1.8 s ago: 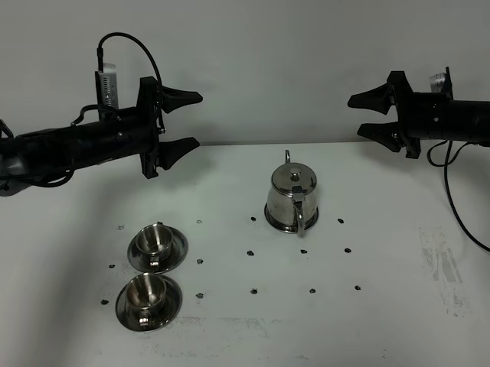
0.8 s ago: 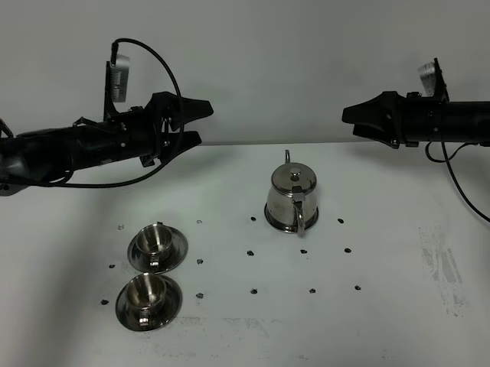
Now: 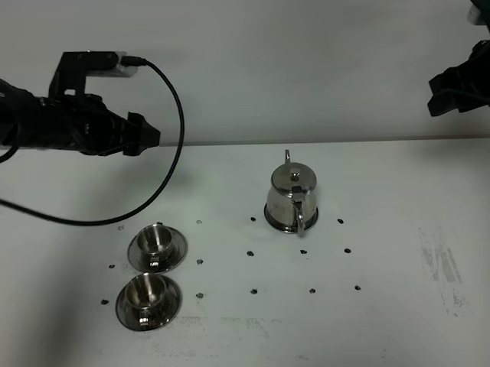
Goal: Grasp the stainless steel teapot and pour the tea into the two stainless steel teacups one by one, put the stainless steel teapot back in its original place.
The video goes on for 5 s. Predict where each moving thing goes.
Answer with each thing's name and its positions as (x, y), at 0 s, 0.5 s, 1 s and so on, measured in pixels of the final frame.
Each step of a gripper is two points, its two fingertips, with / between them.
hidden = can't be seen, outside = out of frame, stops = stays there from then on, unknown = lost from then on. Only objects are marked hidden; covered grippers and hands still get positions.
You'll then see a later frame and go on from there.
left gripper: (159, 138)/(149, 141) (96, 112)/(80, 141) outside outside outside outside outside outside outside outside outside
right gripper: (430, 109)/(431, 87) (432, 123)/(443, 109) (403, 151)/(407, 126) (376, 171)/(374, 139) (362, 186)/(362, 155) (348, 196)/(350, 166) (333, 205)/(336, 176) (312, 201)/(323, 179) (303, 200)/(326, 193) (305, 215)/(332, 214) (301, 225)/(325, 218)

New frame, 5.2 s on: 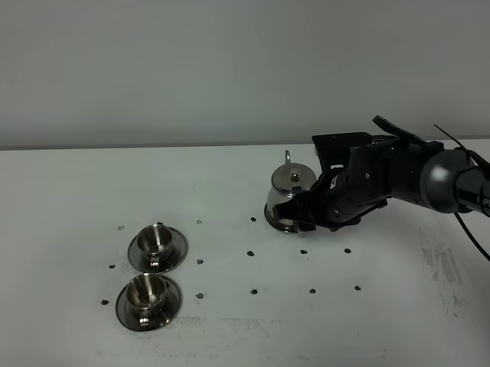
right gripper: (301, 228)/(322, 219) (305, 227)/(324, 222) (309, 227)/(326, 225) (313, 221)/(328, 222) (315, 197)/(331, 191) (309, 200)/(325, 193) (304, 202)/(320, 194) (301, 209)/(317, 200) (301, 211)/(317, 202) (306, 213)/(319, 205) (313, 213)/(322, 207)

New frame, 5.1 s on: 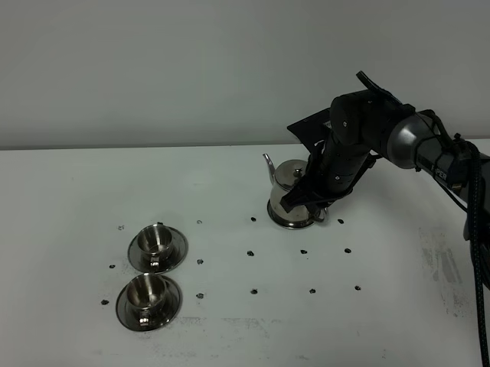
stainless steel teapot: (294, 192) (294, 190) (291, 175) (276, 175) (248, 214) (225, 249) (220, 265) (215, 281) (213, 281) (208, 281) (202, 280)
right gripper: (314, 213)/(322, 207) (314, 211)/(322, 205) (311, 198)/(320, 193) (298, 198)/(305, 192) (275, 228)/(279, 221) (254, 255)/(257, 247) (248, 266)/(250, 258) (242, 278)/(243, 270) (238, 276)/(239, 268) (234, 275)/(234, 268) (227, 273)/(228, 265)

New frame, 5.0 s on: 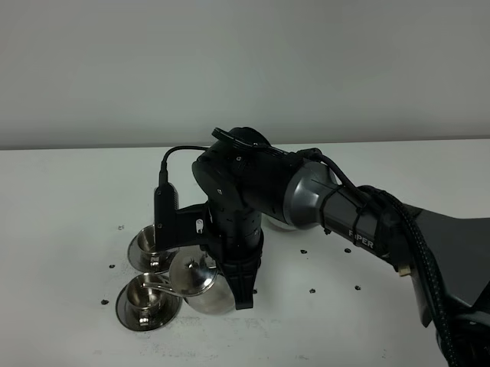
stainless steel teapot: (202, 280) (203, 277) (204, 274) (204, 273) (203, 274) (203, 271) (204, 270) (203, 270) (201, 271) (198, 271) (195, 270)
right gripper: (227, 273)/(228, 265) (228, 271)/(229, 263) (229, 268)/(229, 261) (229, 267)/(229, 260) (228, 268)/(228, 261) (228, 266)/(228, 258) (228, 265)/(228, 257) (228, 265)/(228, 257) (225, 266)/(225, 258) (222, 265)/(222, 258) (218, 265)/(219, 257)

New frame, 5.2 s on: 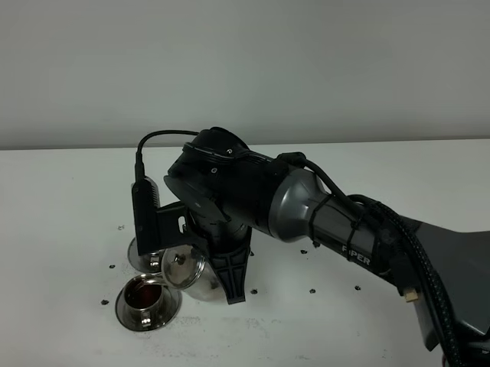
stainless steel teapot: (193, 270) (195, 273) (197, 277) (199, 280) (200, 280) (201, 280) (203, 281) (205, 276) (211, 264) (233, 250) (252, 239)
right gripper: (217, 265)/(217, 257) (218, 268)/(219, 260) (219, 271)/(221, 263) (221, 274)/(222, 266) (222, 275)/(224, 268) (224, 277)/(226, 269) (226, 278)/(228, 271) (229, 276)/(231, 268) (234, 268)/(237, 261) (255, 261)/(260, 255) (274, 256)/(280, 251)

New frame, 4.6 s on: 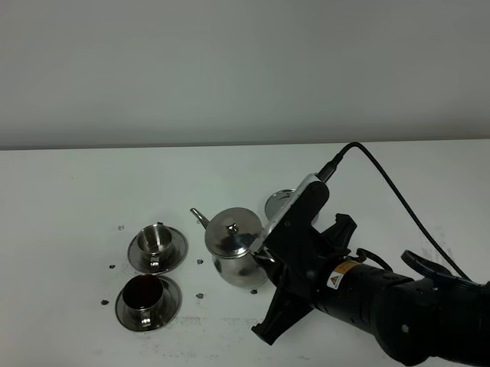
stainless steel teapot: (237, 247) (254, 238) (234, 258) (227, 269) (223, 279) (222, 277) (210, 252) (202, 244) (192, 244) (193, 246) (198, 241)
right gripper: (260, 260)/(265, 254) (276, 256)/(282, 251) (258, 276)/(263, 271) (249, 286)/(254, 281) (243, 294)/(248, 289) (242, 292)/(247, 287) (231, 262)/(235, 256) (222, 250)/(226, 244) (211, 247)/(215, 240) (213, 247)/(216, 240) (219, 241)/(222, 234)

